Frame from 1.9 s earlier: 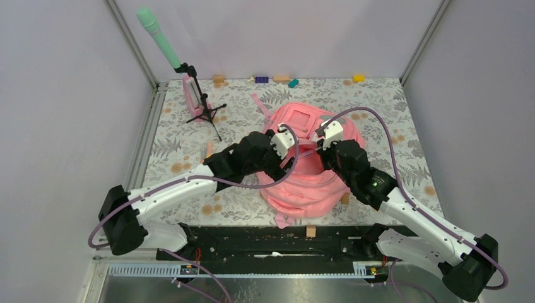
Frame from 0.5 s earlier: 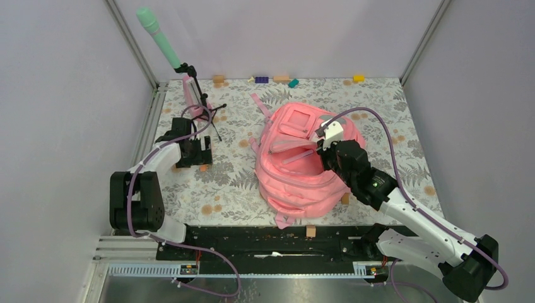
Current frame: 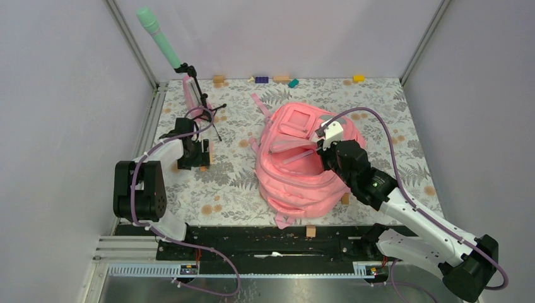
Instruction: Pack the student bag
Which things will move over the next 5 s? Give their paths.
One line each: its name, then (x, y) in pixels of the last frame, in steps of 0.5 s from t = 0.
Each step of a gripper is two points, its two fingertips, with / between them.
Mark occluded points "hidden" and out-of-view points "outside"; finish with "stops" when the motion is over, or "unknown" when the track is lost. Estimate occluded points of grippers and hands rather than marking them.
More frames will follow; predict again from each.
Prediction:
grey highlighter with orange cap: (201, 160) (201, 160) (200, 160) hidden hidden (262, 160) hidden (304, 159) (302, 160) stops
robot's left gripper: (191, 169)/(207, 167) (195, 168)/(207, 167) (199, 168)/(203, 167) (193, 153)/(197, 153) (216, 152)/(220, 153) (259, 171)/(262, 175) (280, 170)/(282, 174) (286, 162)/(288, 166) (285, 156)/(290, 168) (277, 151)/(289, 173) (236, 138)/(256, 151)

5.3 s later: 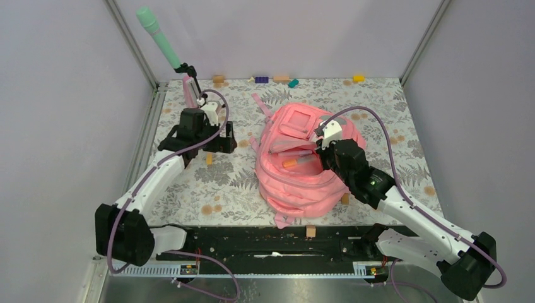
peach highlighter with yellow cap: (210, 153) (210, 153) (210, 153) (210, 153) (208, 153) (223, 139) (255, 153) (278, 170) (296, 164) (301, 164) (300, 167)
robot's left gripper: (214, 141)/(236, 144) (202, 155)/(223, 151) (200, 160)/(217, 157) (203, 161)/(213, 159) (207, 160)/(211, 159) (216, 147)/(220, 148) (250, 157)/(254, 160) (271, 181)/(273, 185) (290, 164)/(292, 168) (282, 156)/(293, 177) (256, 142)/(275, 155)
robot's right gripper: (318, 147)/(319, 147) (318, 147)/(319, 147) (318, 147)/(319, 147) (318, 147)/(318, 147) (318, 147)/(318, 147) (318, 147)/(318, 147) (318, 146)/(318, 146) (319, 148)/(319, 148) (319, 151)/(319, 150) (319, 152)/(319, 151) (320, 158)/(320, 158)

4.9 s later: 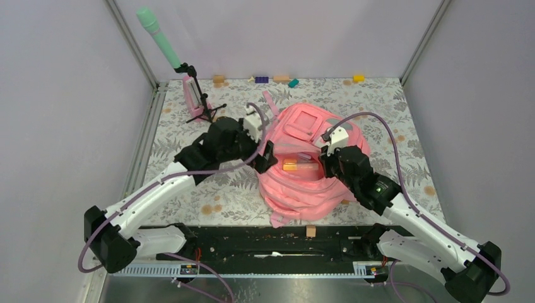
pink backpack: (309, 162) (308, 162) (308, 162) (305, 162) (295, 164) (286, 160) (281, 154) stops
peach highlighter with yellow cap: (300, 167) (298, 171) (297, 174) (290, 179) hidden hidden hidden hidden hidden hidden hidden
robot's left gripper: (260, 144)/(277, 160) (266, 144)/(281, 143) (276, 146)/(276, 146) (268, 146)/(268, 146) (256, 153)/(257, 153) (240, 159)/(255, 160) (235, 174)/(250, 178) (241, 174)/(251, 176) (244, 175)/(250, 176) (248, 177)/(248, 177) (248, 178)/(248, 178)
robot's right gripper: (320, 157)/(320, 157) (316, 165)/(319, 164) (312, 176)/(331, 169) (329, 177)/(350, 180) (313, 179)/(327, 183) (316, 170)/(316, 170) (315, 149)/(315, 149) (315, 147)/(317, 147) (315, 142)/(322, 142) (317, 142)/(324, 142) (314, 154)/(325, 154)

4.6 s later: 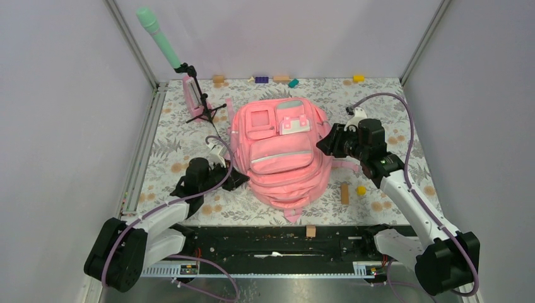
robot's left gripper: (248, 177)/(248, 177) (249, 180)/(250, 180) (254, 186)/(254, 186) (263, 190)/(263, 190) (275, 190)/(276, 190) (287, 193)/(287, 194) (287, 194)/(287, 194) (282, 190)/(290, 195) (259, 174)/(275, 174) (264, 176)/(273, 174) (270, 175)/(271, 175)
robot's right gripper: (317, 144)/(324, 144) (314, 155)/(323, 156) (313, 155)/(321, 156) (311, 164)/(320, 164) (294, 174)/(302, 172) (281, 185)/(289, 183) (279, 185)/(286, 184) (282, 186)/(284, 186) (285, 187)/(286, 187) stops

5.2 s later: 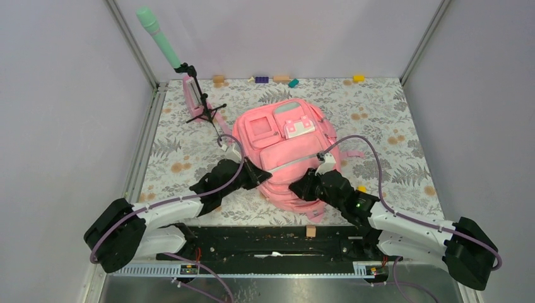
pink backpack: (288, 154) (285, 154) (284, 153) (283, 152) (283, 152) (283, 152) (283, 152) (283, 153) (283, 153) (279, 152) (276, 141)
robot's left gripper: (269, 174)/(269, 174) (262, 169)/(262, 169) (254, 162)/(255, 162) (242, 154)/(253, 152) (266, 150)/(281, 170) (292, 158)/(300, 182) (300, 169)/(300, 170) (297, 169)/(297, 170) (294, 169)/(294, 169) (292, 166)/(292, 166) (291, 156)/(291, 157)
robot's right gripper: (290, 186)/(292, 186) (295, 181)/(297, 181) (307, 175)/(308, 175) (311, 171)/(312, 171) (309, 174)/(310, 174) (309, 174)/(310, 174) (311, 175)/(311, 175) (314, 170)/(315, 170) (314, 162)/(315, 162) (311, 155)/(311, 155) (314, 145)/(333, 142)

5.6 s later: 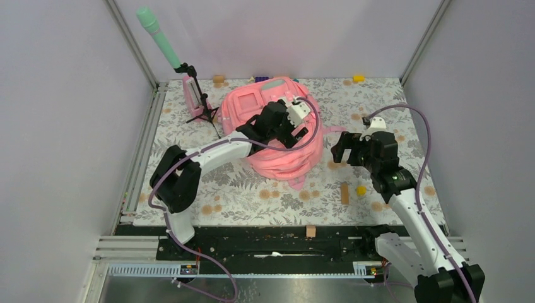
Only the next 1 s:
robot's left gripper: (283, 118)/(298, 137) (250, 112)/(273, 124) (171, 139)/(200, 136)
robot's right gripper: (332, 149)/(355, 149) (343, 145)/(367, 146) (362, 145)/(388, 148)

